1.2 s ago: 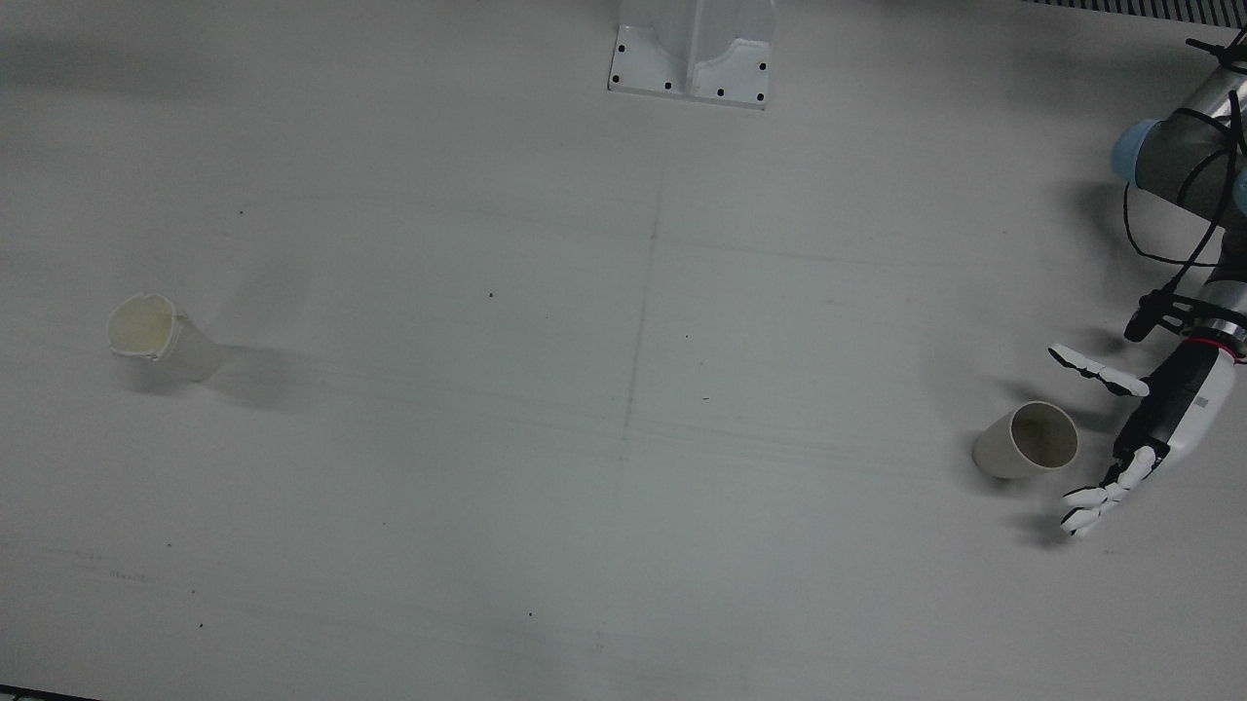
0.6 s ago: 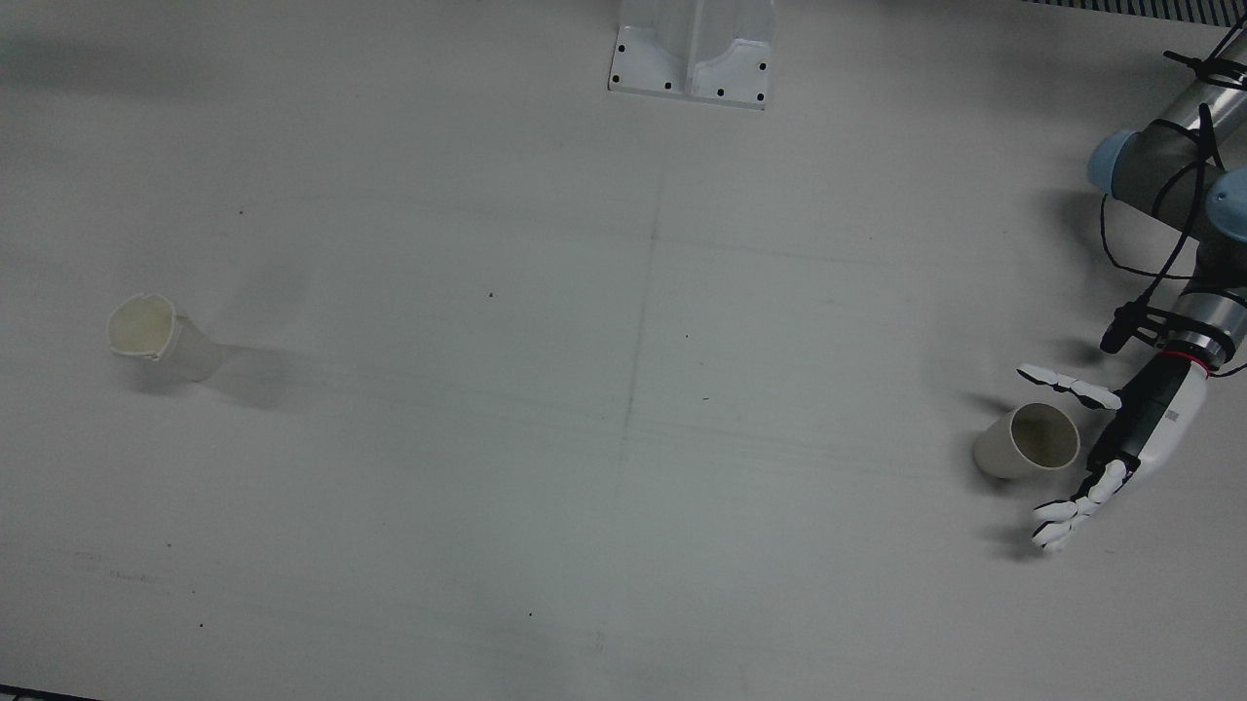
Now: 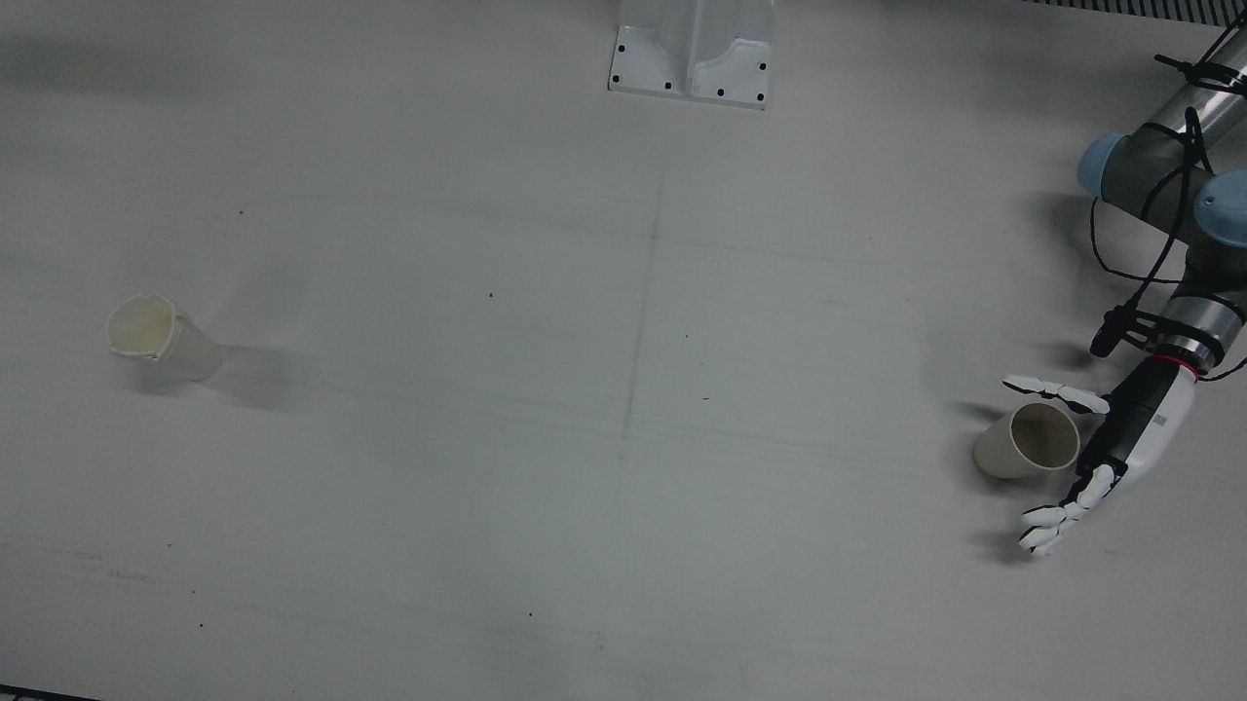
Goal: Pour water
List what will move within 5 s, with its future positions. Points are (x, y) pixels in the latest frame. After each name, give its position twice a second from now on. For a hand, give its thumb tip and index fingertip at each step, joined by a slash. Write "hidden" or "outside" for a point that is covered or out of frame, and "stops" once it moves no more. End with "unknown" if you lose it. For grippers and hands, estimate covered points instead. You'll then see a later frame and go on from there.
smooth beige cup: (1027, 440) (1026, 441) (1025, 442) (1025, 441) (1025, 439) (1024, 437) (1023, 435) (1031, 431) (1040, 427) (1050, 423) (1064, 423)
left robot hand: outside outside outside outside outside outside outside outside outside (86, 276)/(39, 370) (134, 281)/(78, 391)
right robot hand: (1003, 382)/(1023, 518) (996, 384)/(1010, 504) (991, 387)/(1005, 489) (989, 391)/(1013, 476) (989, 394)/(1017, 468) (990, 397)/(1018, 466) (991, 399)/(1019, 464) (999, 394)/(1029, 463) (1008, 388)/(1041, 462) (1017, 382)/(1054, 461) (1033, 384)/(1073, 464)

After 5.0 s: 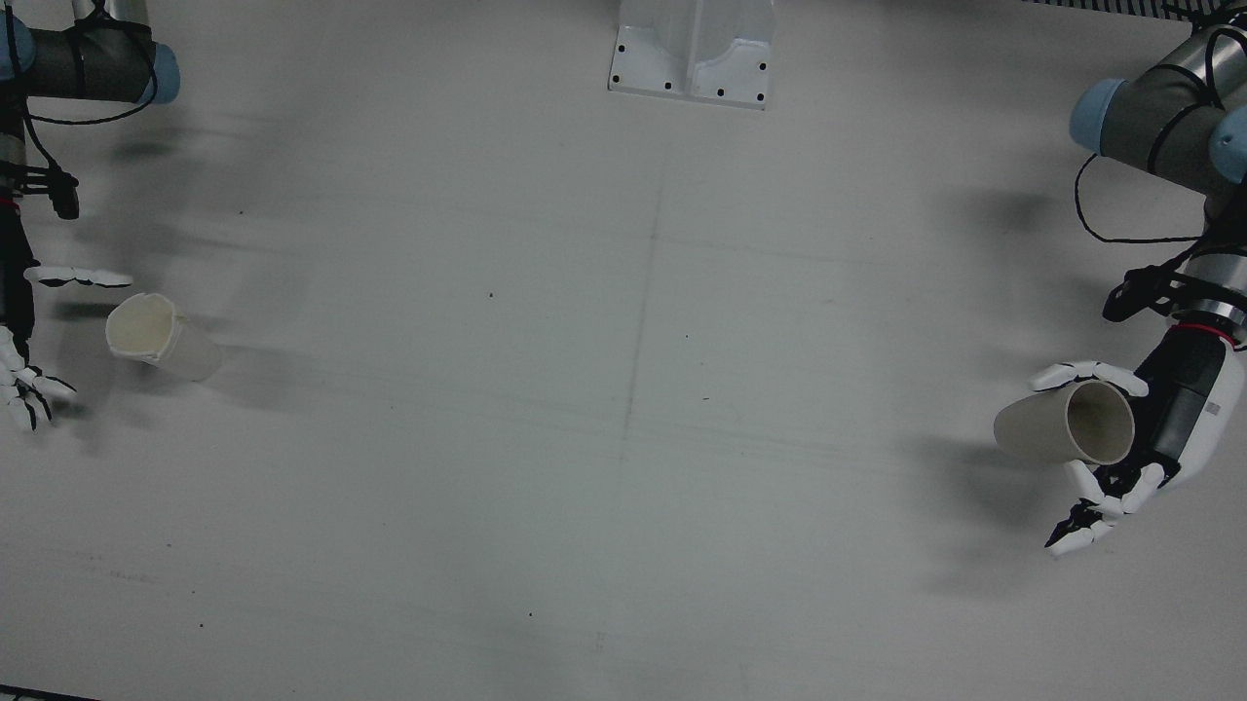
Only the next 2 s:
translucent white cup: (164, 339) (164, 339) (173, 327) (189, 308) (204, 289)
left robot hand: (132, 280)/(74, 391) (154, 290)/(119, 390) (180, 289)/(156, 372) (209, 280)/(189, 344) (239, 272)/(221, 316)

